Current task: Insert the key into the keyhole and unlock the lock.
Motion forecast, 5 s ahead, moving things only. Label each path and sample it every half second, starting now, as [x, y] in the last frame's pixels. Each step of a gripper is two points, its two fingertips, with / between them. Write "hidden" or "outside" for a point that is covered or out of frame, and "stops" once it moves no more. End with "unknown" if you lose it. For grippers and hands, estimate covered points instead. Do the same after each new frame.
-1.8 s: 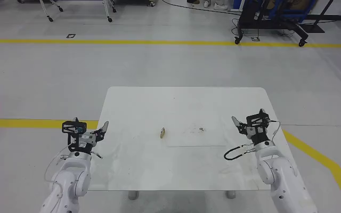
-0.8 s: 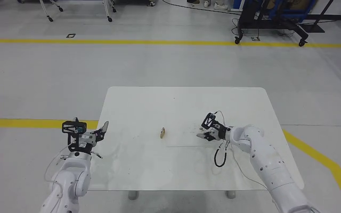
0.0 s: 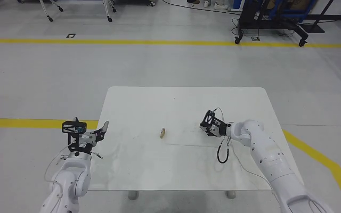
small silver key: [202, 128] [205, 122] [205, 122] [205, 122] [205, 122] [205, 122] [205, 122] [205, 122] [205, 122] [205, 122] [202, 114]
robot's left gripper: [76, 119]/[111, 123] [76, 119]/[111, 123] [75, 118]/[110, 122] [118, 111]/[146, 132] [139, 105]/[161, 131] [181, 103]/[189, 130] [182, 105]/[191, 130] [184, 108]/[193, 132] [182, 99]/[193, 123] [149, 94]/[171, 117] [146, 96]/[169, 119]
robot's right gripper: [200, 127]/[200, 127] [203, 121]/[203, 120] [203, 121]/[203, 120] [203, 121]/[203, 120] [203, 121]/[203, 120] [203, 121]/[203, 120] [203, 121]/[203, 120] [203, 121]/[203, 120] [203, 121]/[203, 120] [203, 121]/[203, 120] [201, 113]/[201, 113]

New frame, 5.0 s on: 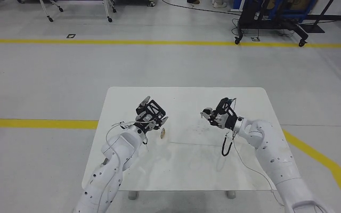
small silver key: [202, 114] [200, 111] [198, 107] [191, 108] [184, 110] [181, 109] [181, 111] [180, 112] [178, 112] [179, 119] [185, 130]
robot's left gripper: [146, 96]/[169, 119] [146, 96]/[169, 119] [161, 106]/[183, 128] [159, 109]/[181, 123] [169, 114]/[178, 119] [175, 114]/[180, 115] [178, 115]/[181, 116] [179, 116]/[179, 116] [173, 111]/[173, 111] [178, 123]/[178, 124] [183, 133]/[183, 133]
robot's right gripper: [201, 113]/[201, 113] [203, 101]/[203, 100] [200, 104]/[200, 104] [199, 103]/[199, 103] [187, 106]/[187, 106] [183, 106]/[183, 106] [182, 108]/[182, 108] [182, 110]/[182, 110] [187, 111]/[184, 110] [192, 119]/[194, 113] [187, 128]/[187, 121]

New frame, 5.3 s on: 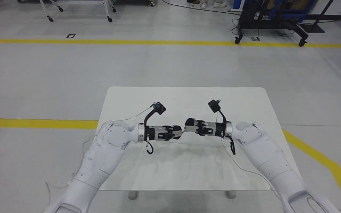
small silver key: [185, 131] [184, 130] [184, 129] [195, 115] [205, 109] [205, 109] [205, 109] [205, 109] [205, 109] [205, 109] [200, 106]
brass padlock: hidden hidden [163, 133] [163, 133] [163, 133] [164, 134] [165, 134] [166, 133] [166, 130] [166, 127] [169, 124]
robot's left gripper: [183, 133]/[183, 133] [182, 132]/[182, 132] [182, 129]/[182, 129] [157, 113]/[172, 126] [152, 119]/[171, 137] [157, 123]/[171, 134] [161, 127]/[169, 133] [164, 130]/[167, 132] [165, 127]/[165, 128] [166, 122]/[166, 122] [170, 120]/[170, 120]
robot's right gripper: [185, 128]/[185, 124] [186, 128]/[186, 126] [185, 129]/[185, 129] [201, 112]/[200, 112] [208, 108]/[208, 108] [208, 108]/[208, 108] [208, 108]/[208, 108] [208, 108]/[208, 108] [208, 108]/[208, 108] [208, 108]/[208, 108] [203, 105]/[203, 105]

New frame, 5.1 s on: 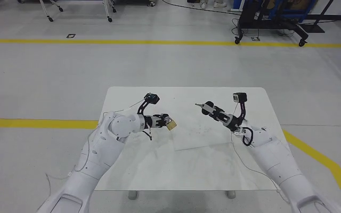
small silver key: [199, 105] [191, 101] [182, 104] [182, 105] [185, 103] [186, 100] [178, 108] stops
brass padlock: [170, 124] [176, 118] [176, 114] [172, 111] [170, 108] stops
robot's left gripper: [170, 120]/[170, 120] [178, 117]/[178, 117] [180, 110]/[180, 110] [176, 105]/[176, 105] [177, 105]/[177, 105] [174, 104]/[174, 104] stops
robot's right gripper: [203, 105]/[203, 105] [193, 100]/[193, 100] [186, 101]/[186, 101] [187, 104]/[187, 104] [188, 103]/[188, 103] [190, 100]/[190, 100] [181, 107]/[181, 107] [181, 110]/[181, 110] stops

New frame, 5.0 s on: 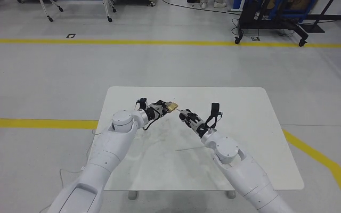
robot's left gripper: [172, 103]/[172, 103] [172, 104]/[172, 103] [172, 104]/[172, 104] [173, 105]/[173, 104] [175, 106]/[175, 106] [174, 103]/[174, 102] [172, 96]/[172, 96] [174, 98]/[174, 98] stops
robot's right gripper: [182, 110]/[182, 110] [181, 110]/[181, 111] [181, 110]/[181, 110] [178, 113]/[178, 113] [178, 112]/[178, 112] [179, 104]/[180, 117] [187, 101]/[181, 120] [180, 113]/[180, 114] [179, 110]/[177, 114] [179, 109]/[176, 116] [178, 110]/[178, 110]

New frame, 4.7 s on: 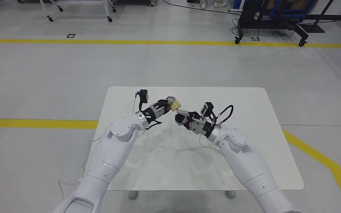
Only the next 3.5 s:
small silver key: [178, 110] [180, 109] [182, 107] [180, 110] [181, 123] [184, 134] stops
brass padlock: [174, 104] [175, 104] [176, 103] [175, 104] [178, 116] [184, 127] stops
robot's left gripper: [176, 98]/[176, 98] [177, 99]/[177, 99] [176, 97]/[176, 97] [176, 98]/[176, 97] [179, 105]/[179, 105] [184, 127]/[185, 127] [170, 111]/[182, 102] [158, 98]/[169, 95]
robot's right gripper: [178, 109]/[176, 115] [180, 109]/[180, 109] [184, 106]/[184, 106] [186, 103]/[181, 110] [225, 89]/[201, 110] [228, 89]/[203, 111] [228, 90]/[203, 111] [287, 71]/[243, 83]

